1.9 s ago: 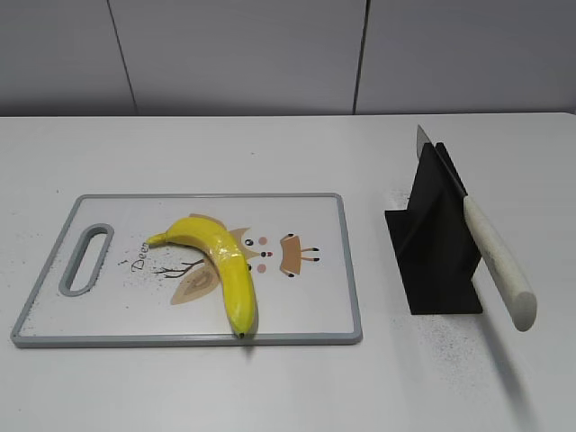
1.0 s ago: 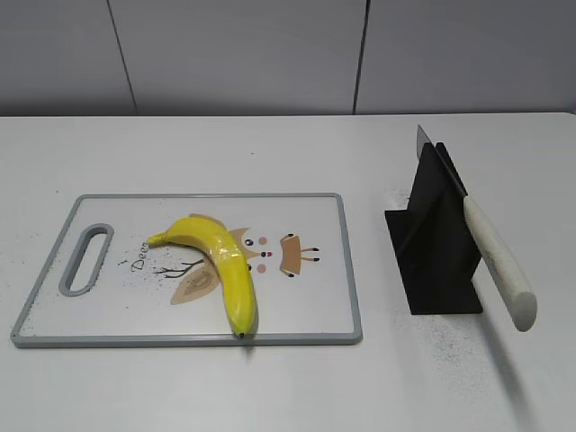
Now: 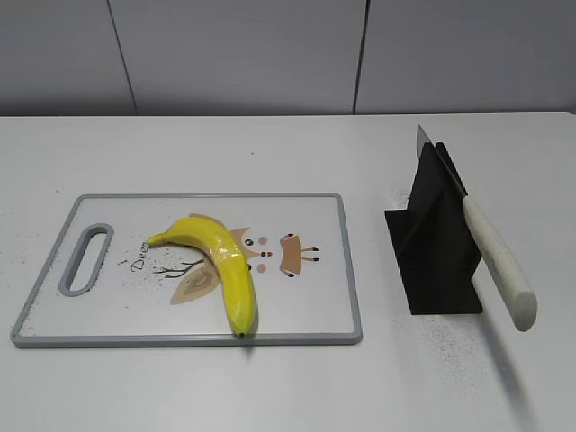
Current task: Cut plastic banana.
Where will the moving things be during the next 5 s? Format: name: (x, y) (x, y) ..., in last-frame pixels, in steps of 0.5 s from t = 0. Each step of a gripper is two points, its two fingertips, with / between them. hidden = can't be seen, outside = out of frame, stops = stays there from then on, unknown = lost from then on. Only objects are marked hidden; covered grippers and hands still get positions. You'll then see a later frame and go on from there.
white-handled knife: (471, 216) (471, 216) (471, 216) (471, 216) (475, 211) (480, 205) (500, 167) (527, 58) (448, 50) (345, 73) (308, 110)
robot's left gripper: outside outside outside outside outside outside outside outside outside outside (80, 42)/(88, 100)
robot's right gripper: outside outside (525, 260)/outside (478, 286)/(541, 279) (488, 293)/(506, 292) (491, 280)/(510, 279) (517, 235)/(537, 236) (555, 102)/outside (512, 126)/(525, 118) (421, 117)/(426, 107) (381, 148)/(380, 137)

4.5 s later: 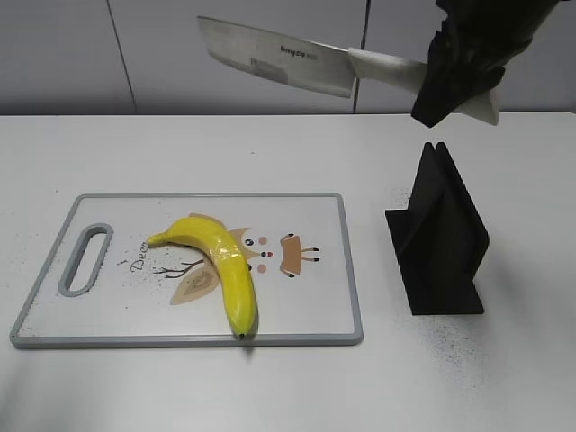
white-handled knife: (347, 71) (309, 108) (272, 145) (255, 158) (252, 187) (250, 231) (251, 202) (248, 165) (256, 155) (267, 150) (296, 119)
robot's left gripper: outside (73, 42)/(82, 100) (149, 121)/(139, 171) (162, 171)/(159, 183) (170, 206)/(170, 206) (176, 284)/(176, 284) (176, 246)/(176, 246) (158, 200)/(158, 200) (166, 175)/(164, 219) (156, 147)/(166, 202) (97, 119)/(122, 167)
robot's right gripper: (423, 115)/(429, 106) (383, 146)/(383, 136) (357, 166)/(355, 155) (349, 169)/(346, 158) (346, 170)/(344, 159) (335, 249)/(332, 238) (332, 220)/(329, 209) (339, 166)/(337, 154) (342, 164)/(339, 153) (352, 163)/(349, 152) (389, 152)/(389, 141)

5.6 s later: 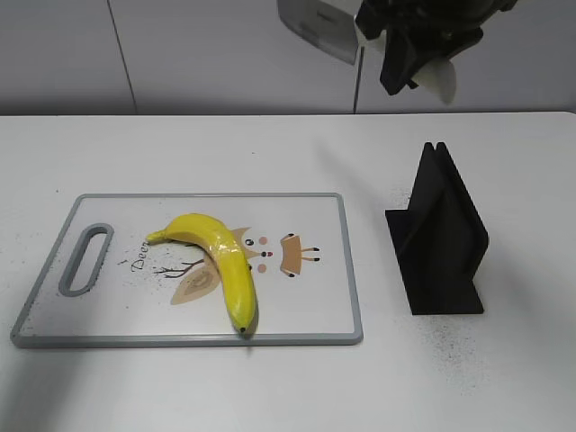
white-handled knife: (364, 38) (443, 79) (502, 132) (513, 151) (510, 164) (494, 179) (497, 176) (487, 191) (477, 205) (469, 212) (469, 212)
robot's right gripper: (393, 81)/(408, 77) (473, 127)/(492, 126) (535, 207)/(556, 207) (552, 242)/(573, 243) (535, 228)/(555, 228) (506, 240)/(524, 240) (511, 229)/(530, 230) (498, 242)/(517, 243) (486, 260)/(508, 260) (452, 191)/(525, 190) outside

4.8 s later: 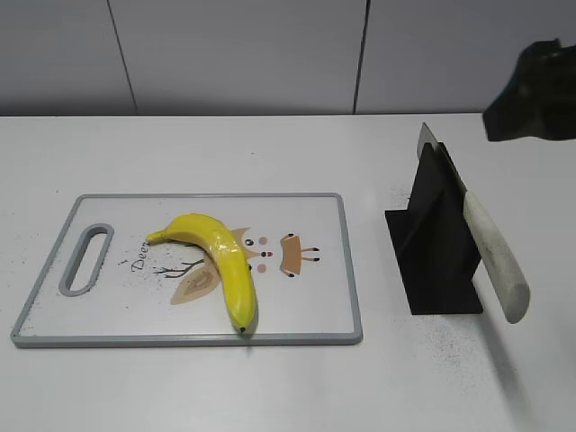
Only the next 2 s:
robot's right gripper: (513, 121)/outside outside outside outside outside

